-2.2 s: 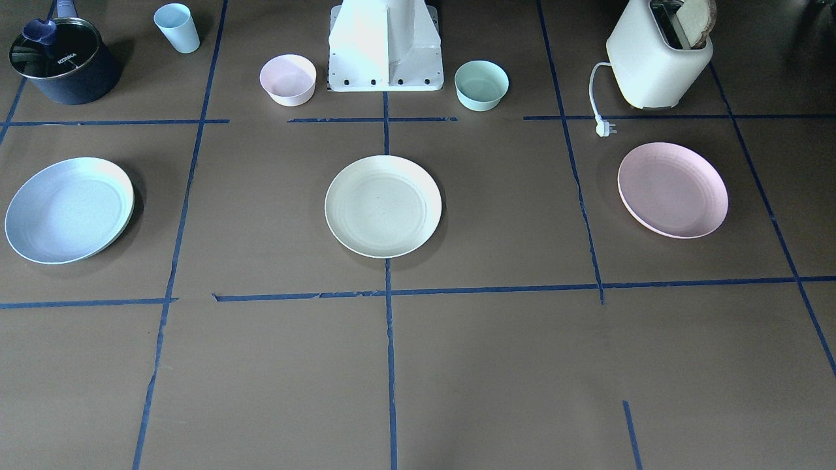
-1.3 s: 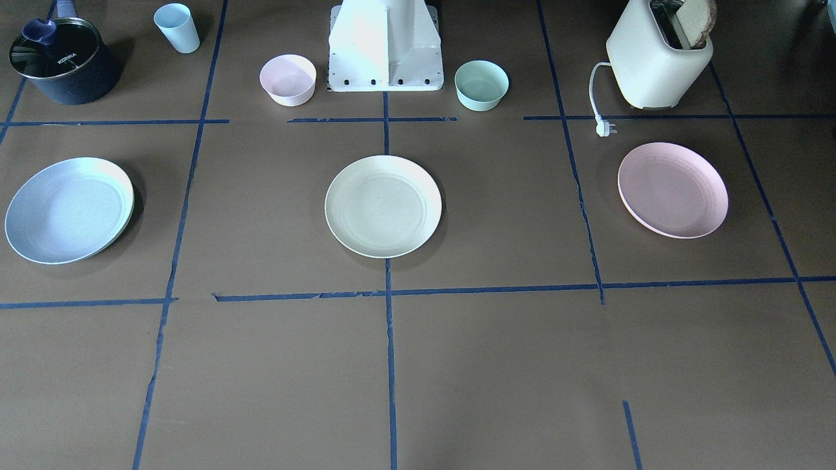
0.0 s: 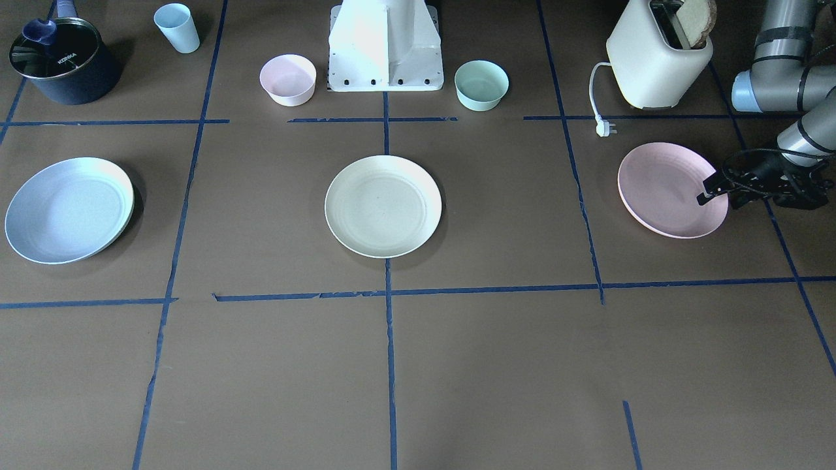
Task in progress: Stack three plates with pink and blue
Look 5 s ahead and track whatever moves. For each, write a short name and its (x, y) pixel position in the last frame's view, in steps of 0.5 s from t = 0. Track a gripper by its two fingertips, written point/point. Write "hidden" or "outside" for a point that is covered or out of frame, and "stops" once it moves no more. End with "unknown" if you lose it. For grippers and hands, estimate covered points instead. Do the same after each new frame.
pink plate: (673, 191) (653, 189) (631, 188) (535, 196) (459, 201) (418, 203) (381, 204) stops
robot's left gripper: (730, 207)/(697, 203) (705, 194)/(696, 193) (680, 191)/(679, 191) (605, 205)/(604, 204) (489, 197)/(487, 197) (439, 188)/(438, 188) (454, 194)/(432, 193) (576, 215)/(531, 205) (792, 189)/(740, 177) outside/(832, 121) outside/(832, 112)
robot's right gripper: outside outside outside outside outside outside outside outside outside outside (4, 207)/outside

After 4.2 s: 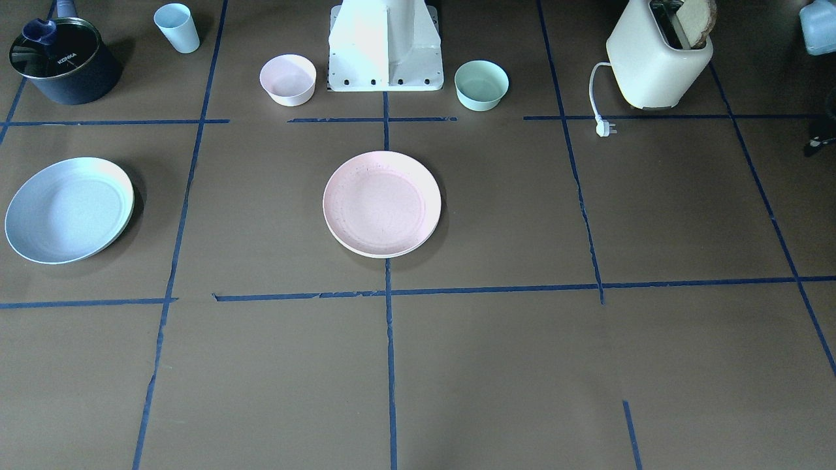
light blue plate: (69, 210) (69, 210) (69, 210) (96, 213) (131, 218) (166, 222) (250, 212) (336, 203) (384, 198) stops
robot's left gripper: outside/(803, 154) outside/(832, 114) outside/(832, 112) outside/(832, 111) outside/(832, 111) outside/(832, 111) outside/(832, 111) outside/(832, 112) outside/(832, 112) outside/(833, 114) outside
robot's right gripper: outside outside (26, 212)/outside (39, 214)/(19, 216) (43, 208)/(40, 209) (106, 217)/(104, 217) (229, 209)/(227, 210) (315, 190)/(313, 191) (333, 186)/(325, 186) (302, 201)/(266, 202) (139, 232)/(84, 238)

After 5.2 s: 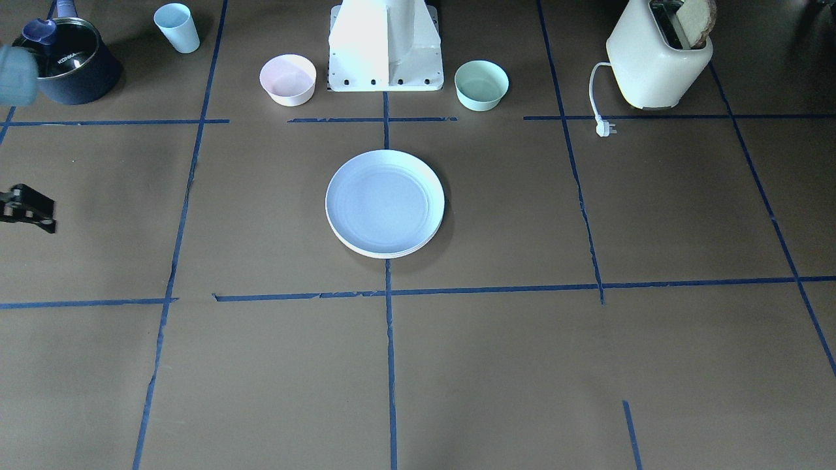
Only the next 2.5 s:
robot's right gripper: (54, 228)/outside outside outside stops

